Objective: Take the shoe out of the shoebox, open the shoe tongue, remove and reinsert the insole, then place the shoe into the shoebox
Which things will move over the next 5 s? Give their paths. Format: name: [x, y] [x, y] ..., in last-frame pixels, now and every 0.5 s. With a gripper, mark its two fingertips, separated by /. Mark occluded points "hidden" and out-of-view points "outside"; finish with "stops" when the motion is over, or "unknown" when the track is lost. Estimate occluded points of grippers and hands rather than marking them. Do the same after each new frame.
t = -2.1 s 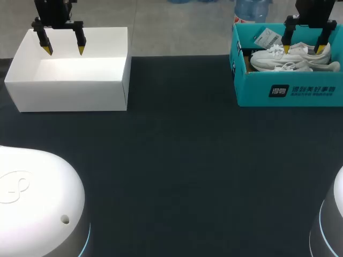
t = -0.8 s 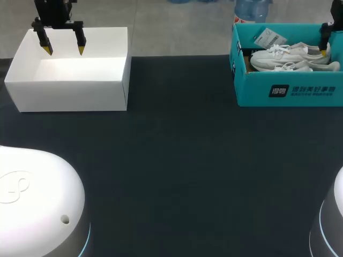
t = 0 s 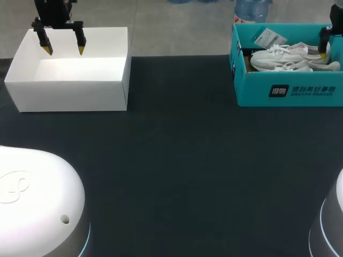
white sneaker: [296, 73] [296, 73] [296, 73] [296, 73] [296, 73] [299, 74] [301, 69] [306, 53] [308, 43] [309, 39] [300, 44]
robot's right gripper: [324, 59]/outside [324, 60]/outside [323, 68]/outside [321, 76]/outside [328, 79]/[339, 78] [334, 78]/[337, 78] [340, 63]/outside outside outside outside outside

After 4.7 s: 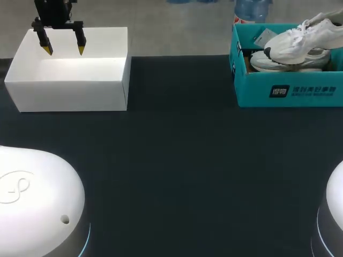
white sneaker: [309, 39] [293, 48] [267, 70] [233, 93] [206, 106] [199, 116] [192, 127] [184, 143] [180, 156] [179, 160] [179, 160]
robot's right gripper: outside [337, 30]/[340, 30] [313, 55]/[315, 55] [279, 75]/[282, 75] [256, 92]/[258, 92] [253, 93]/[256, 93] [245, 109]/[248, 109] [232, 130]/[235, 130] [227, 147]/[229, 147] [216, 146]/[227, 147] [218, 134]/[245, 132]

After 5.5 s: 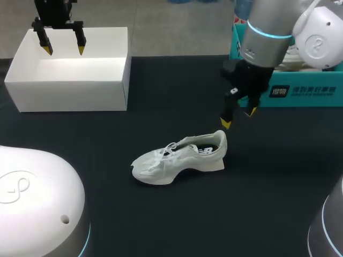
robot's right gripper: [227, 127]/[247, 116] [229, 128]/[239, 110] [236, 135]/[236, 112] [248, 140]/[239, 115] [261, 142]/[255, 118] [278, 153]/[273, 127] [279, 151]/[274, 125] [276, 158]/[272, 134] [272, 160]/[269, 137] [272, 160]/[269, 137] [257, 160]/[254, 137]

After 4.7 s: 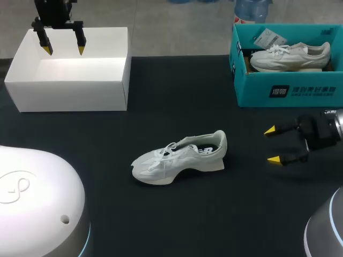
white sneaker: [179, 160] [179, 160] [179, 160] [179, 160] [179, 160] [179, 160] [179, 159] [181, 160] [183, 161] stops
robot's right gripper: [269, 160]/[266, 137] [250, 160]/[245, 137] [234, 155]/[228, 134] [225, 157]/[219, 137] [221, 160]/[216, 140] [214, 164]/[208, 144] [211, 165]/[206, 147] [216, 167]/[213, 148] [218, 170]/[218, 151] [217, 175]/[218, 155] [217, 174]/[217, 155]

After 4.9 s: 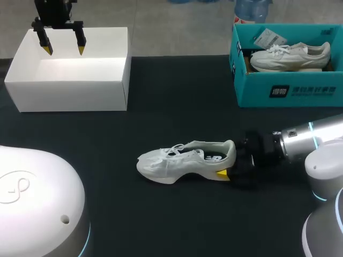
robot's left gripper: [53, 54]/[80, 54] [53, 54]/[80, 54] [62, 59]/[90, 57] [84, 86]/[114, 83] [96, 116]/[127, 117] [95, 117]/[126, 117] [117, 130]/[147, 129] [151, 135]/[180, 138] [175, 141]/[203, 146] [181, 144]/[208, 152] [174, 146]/[200, 154]

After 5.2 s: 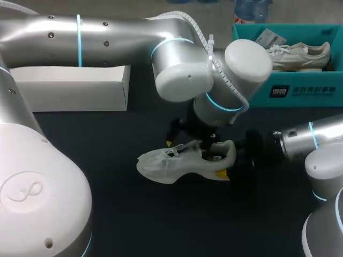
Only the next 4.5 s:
robot's left gripper: [171, 144]/[197, 150] [170, 147]/[186, 149] [173, 148]/[175, 148] [154, 148]/[155, 148] [138, 157]/[149, 156] [127, 160]/[155, 159] [137, 145]/[165, 148] [153, 129]/[175, 143] [177, 113]/[189, 135] [181, 122]/[187, 139]

